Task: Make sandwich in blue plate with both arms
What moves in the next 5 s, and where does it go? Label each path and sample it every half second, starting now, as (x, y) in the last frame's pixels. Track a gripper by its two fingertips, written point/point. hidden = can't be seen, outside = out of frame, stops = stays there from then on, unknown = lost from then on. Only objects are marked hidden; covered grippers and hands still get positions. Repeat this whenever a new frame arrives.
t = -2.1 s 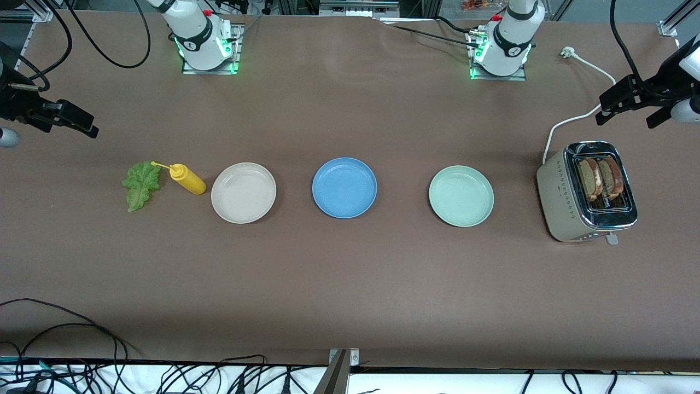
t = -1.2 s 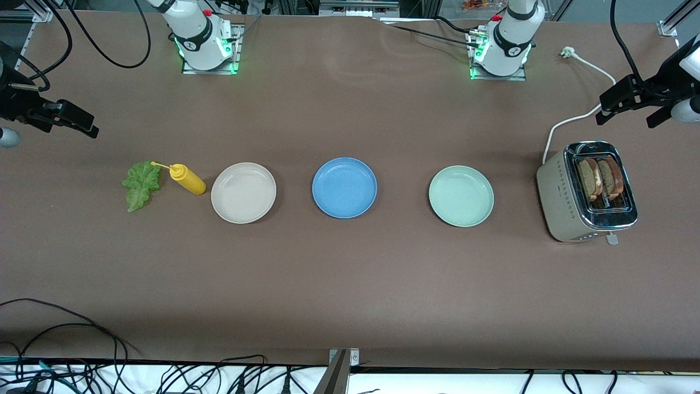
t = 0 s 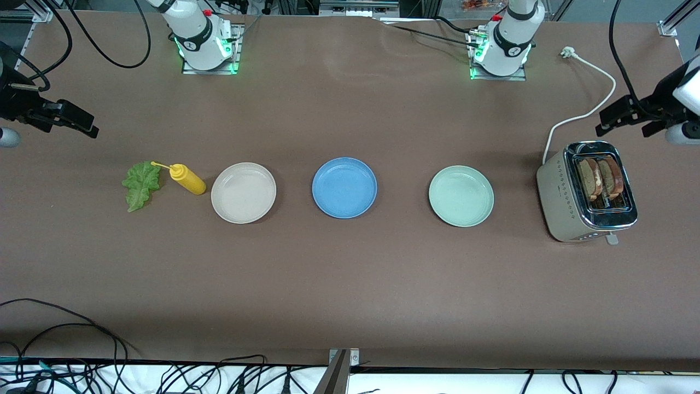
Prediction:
robot's left gripper: (599, 131)/(642, 132) (596, 160)/(634, 158) (589, 176)/(622, 173) (582, 185)/(611, 181) (578, 183)/(603, 180) (587, 182)/(602, 180) (598, 182)/(603, 182) (616, 181)/(620, 180) (621, 176)/(625, 176) (615, 177)/(619, 176) (599, 177)/(604, 177)

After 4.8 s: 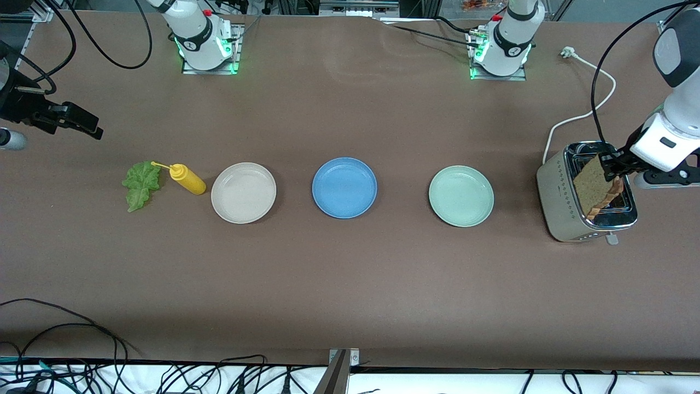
toasted bread slice: (596, 185) (570, 187) (535, 186) (473, 180) (417, 171) (372, 171) (345, 176) (337, 180) stops
robot's left gripper: (608, 177)/(612, 177) (579, 177)/(583, 177) (545, 172)/(549, 172) (478, 161)/(482, 161) (421, 152)/(424, 153) (378, 153)/(381, 153) (349, 169)/(352, 169) (340, 176)/(343, 177) (341, 178)/(344, 178) (339, 176)/(341, 177) (335, 177)/(349, 178)

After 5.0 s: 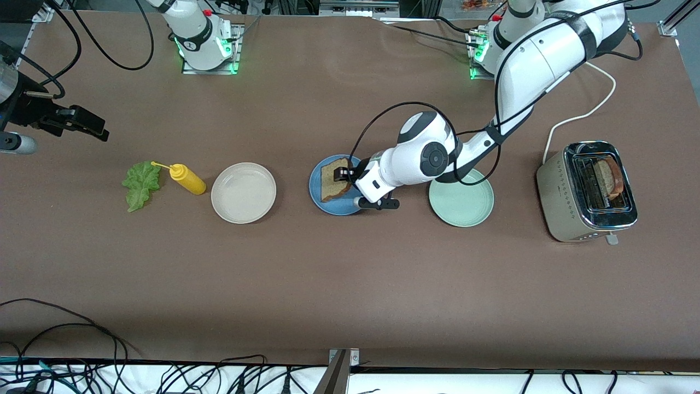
robot's left gripper: (335, 177)/(350, 179) (344, 172)/(372, 178) (380, 166)/(412, 172) (420, 174)/(456, 175) (455, 184)/(493, 185) (506, 176)/(546, 172) (568, 152)/(611, 155) (595, 136)/(641, 140) (617, 124)/(665, 127) (614, 126)/(662, 129) (597, 135)/(643, 139)
robot's right gripper: (62, 132)/(104, 137) (62, 132)/(104, 137) (59, 132)/(101, 137) (61, 132)/(103, 137) (77, 143)/(117, 148) (69, 147)/(111, 152) (69, 152)/(111, 157) (57, 156)/(97, 161) (75, 179)/(109, 183) (90, 185)/(118, 187) (117, 186)/(139, 188)

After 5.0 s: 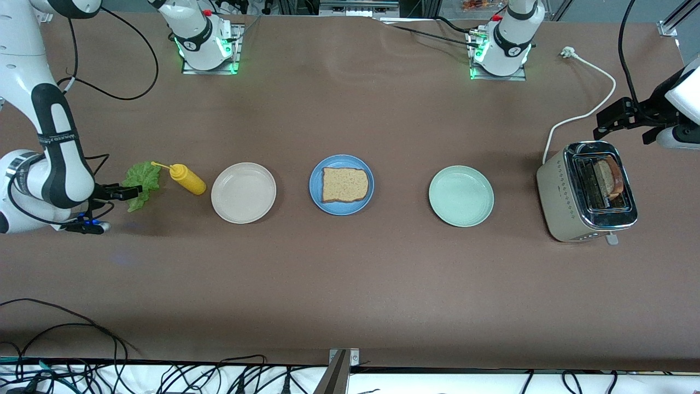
green lettuce leaf: (140, 184) (129, 178) (119, 171) (117, 160) (131, 143) (189, 144) (273, 160) (297, 166) (322, 171) (340, 176) (342, 179)
robot's right gripper: (117, 186)/(139, 188) (134, 186)/(139, 186) (123, 182)/(125, 182) (106, 161)/(107, 161) (124, 149)/(125, 149) (184, 149)/(185, 148) (274, 164)/(276, 163) (328, 172)/(330, 172) (330, 176)/(332, 176) (338, 176)/(340, 176) (329, 189)/(346, 183)

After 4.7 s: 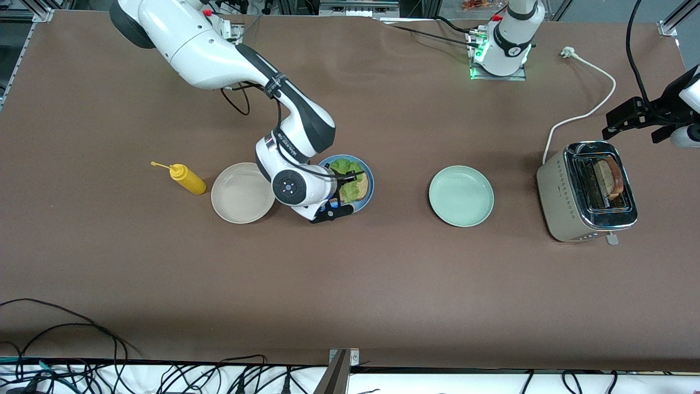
robot's right gripper: (338, 182)/(345, 180) (314, 195)/(341, 185) (261, 199)/(294, 189) (209, 189)/(246, 179) (175, 189)/(210, 174) (132, 186)/(158, 162) (134, 197)/(141, 167) (150, 213)/(147, 183) (176, 208)/(170, 180) (187, 192)/(178, 164) (194, 187)/(184, 162)

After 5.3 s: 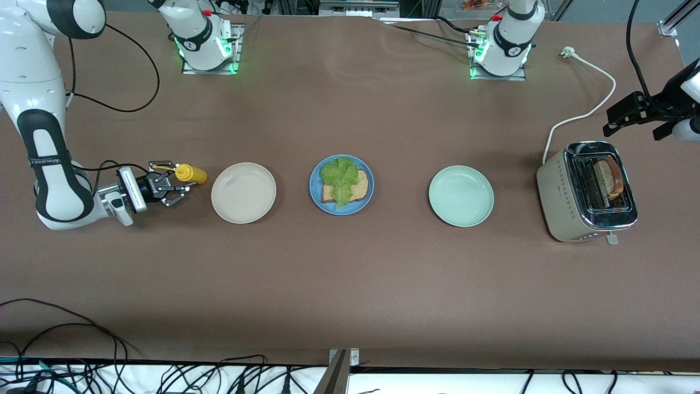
yellow mustard bottle: (189, 174) (194, 175) (211, 172) (229, 169) (254, 171) (287, 171) (293, 171) (284, 173) (259, 172) (262, 174) (214, 161)
robot's right gripper: (197, 181)/(191, 166) (197, 176)/(196, 172) (193, 176)/(192, 172) (218, 174)/(219, 169) (258, 176)/(259, 172) (292, 176)/(291, 172) (295, 175)/(294, 172) (286, 177)/(285, 174) (264, 179)/(265, 175) (250, 175)/(250, 170) (216, 164)/(215, 160)

